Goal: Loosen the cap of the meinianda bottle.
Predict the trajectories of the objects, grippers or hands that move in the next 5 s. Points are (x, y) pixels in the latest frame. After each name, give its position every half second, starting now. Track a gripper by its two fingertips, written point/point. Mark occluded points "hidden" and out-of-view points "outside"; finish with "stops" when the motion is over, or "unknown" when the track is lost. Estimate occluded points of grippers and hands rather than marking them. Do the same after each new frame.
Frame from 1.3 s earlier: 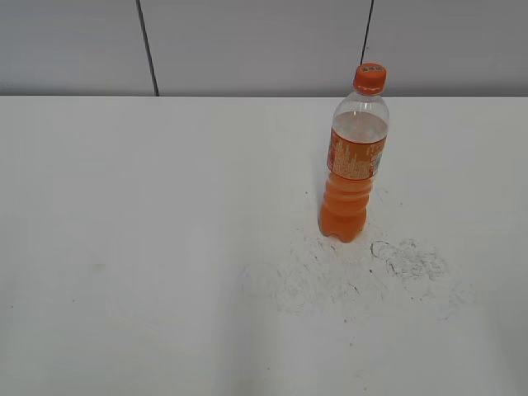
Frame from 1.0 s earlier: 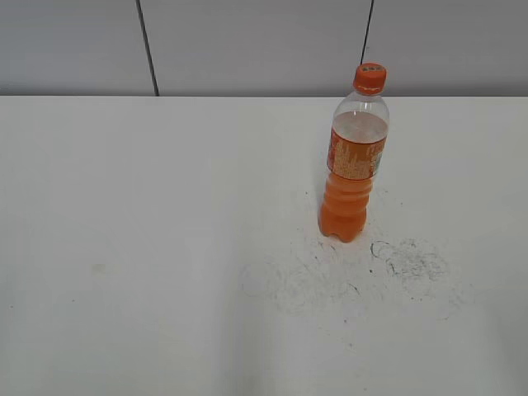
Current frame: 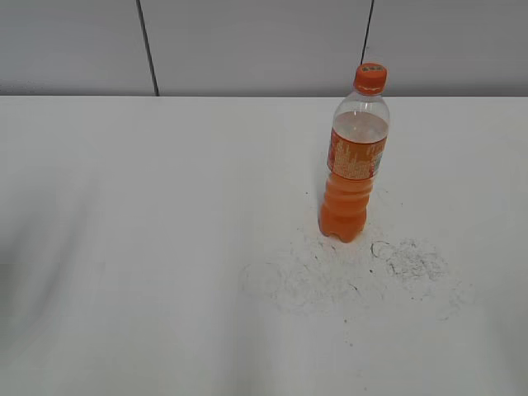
robot's left gripper: outside (36, 151)/(81, 159) (168, 164)/(195, 184) (244, 163)/(254, 186) (263, 171)/(276, 198) (304, 180)/(317, 211) (332, 192)/(343, 224) (349, 196)/(361, 229) (358, 191)/(371, 224) (360, 195)/(371, 223) (360, 195)/(371, 222)

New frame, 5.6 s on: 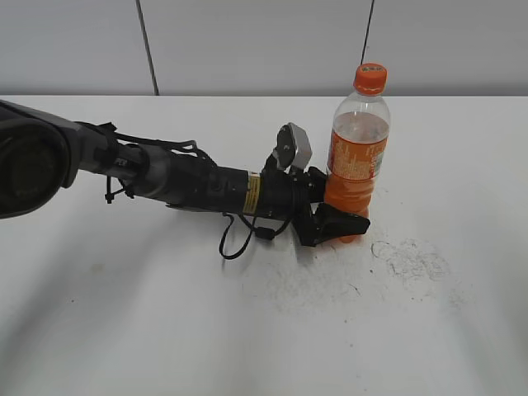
orange soda bottle: (356, 161) (357, 168) (359, 174) (360, 177) stops
orange bottle cap: (370, 78) (372, 82) (374, 87) (375, 89) (375, 90) (382, 90) (379, 92) (384, 91) (385, 91) (382, 91) (380, 91)
robot's left gripper: (361, 196)/(372, 223) (366, 205)/(374, 233) (368, 214)/(374, 243) (368, 217)/(373, 247) stops
robot's right gripper: outside (484, 60)/(523, 68) (394, 24)/(434, 33) (367, 63)/(406, 64) (348, 94)/(383, 96) (358, 95)/(376, 93) (359, 100)/(366, 88) (354, 94)/(386, 97) (365, 98)/(375, 88) (354, 101)/(379, 86) (359, 93)/(378, 93)

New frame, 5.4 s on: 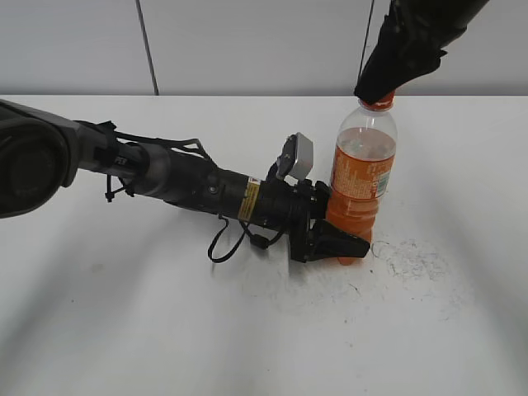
orange bottle cap: (377, 92) (380, 92) (385, 91) stops
robot's right gripper: (362, 99)/(367, 86) (355, 99)/(387, 88) (366, 95)/(384, 92) (368, 101)/(372, 87) (366, 97)/(395, 92) (369, 98)/(383, 91) (366, 102)/(371, 87) (355, 92)/(393, 90) (364, 91)/(385, 92) (365, 96)/(373, 84) (351, 97)/(381, 83)

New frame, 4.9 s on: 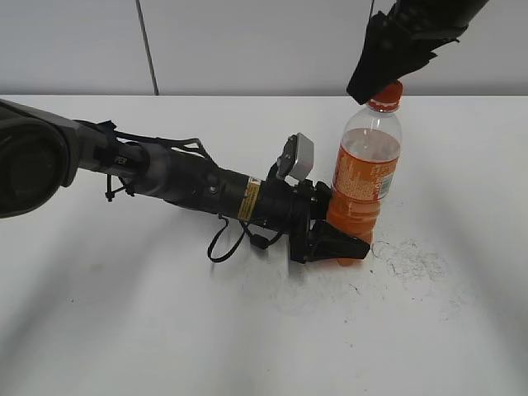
robot's right gripper: (355, 98)/(374, 82) (363, 94)/(394, 89) (368, 95)/(381, 87) (363, 101)/(371, 83) (364, 93)/(401, 93) (366, 95)/(382, 89) (362, 101)/(372, 83) (362, 93)/(396, 93) (366, 97)/(377, 88) (363, 99)/(368, 85) (356, 100)/(380, 84)

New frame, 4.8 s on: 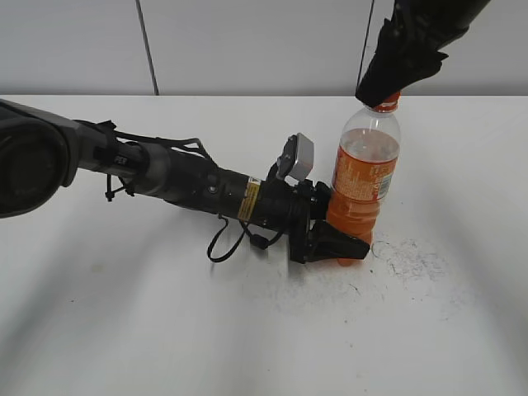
orange bottle cap: (383, 92) (385, 91) (389, 87) (400, 73) (410, 59) (437, 64) (510, 147) (480, 228) (454, 247) (436, 260) (433, 262)
robot's right gripper: (363, 102)/(371, 82) (356, 94)/(394, 91) (365, 93)/(384, 91) (363, 97)/(369, 84) (363, 93)/(368, 80) (414, 44)/(427, 35) (481, 149)/(498, 145) (451, 225)/(471, 223) (417, 257)/(436, 254) (415, 259)/(437, 254) (410, 259)/(443, 253)

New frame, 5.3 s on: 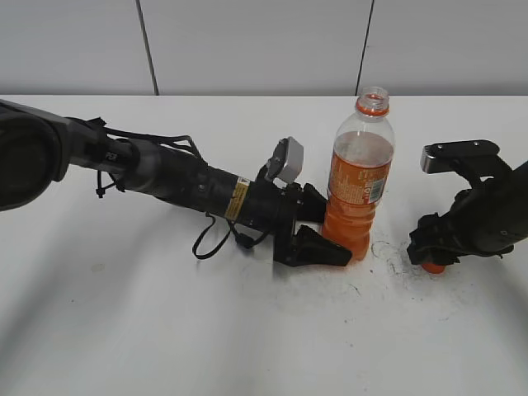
robot's left gripper: (355, 221)/(357, 257) (315, 213)/(313, 244) (293, 157)/(298, 183) (204, 129)/(224, 150) (101, 146)/(140, 156) (32, 156)/(73, 167) outside outside stops
robot's right gripper: (410, 262)/(443, 255) (409, 262)/(443, 255) (412, 242)/(446, 236) (420, 236)/(455, 229) (436, 243)/(473, 237) (497, 268)/outside (392, 174)/outside outside stops

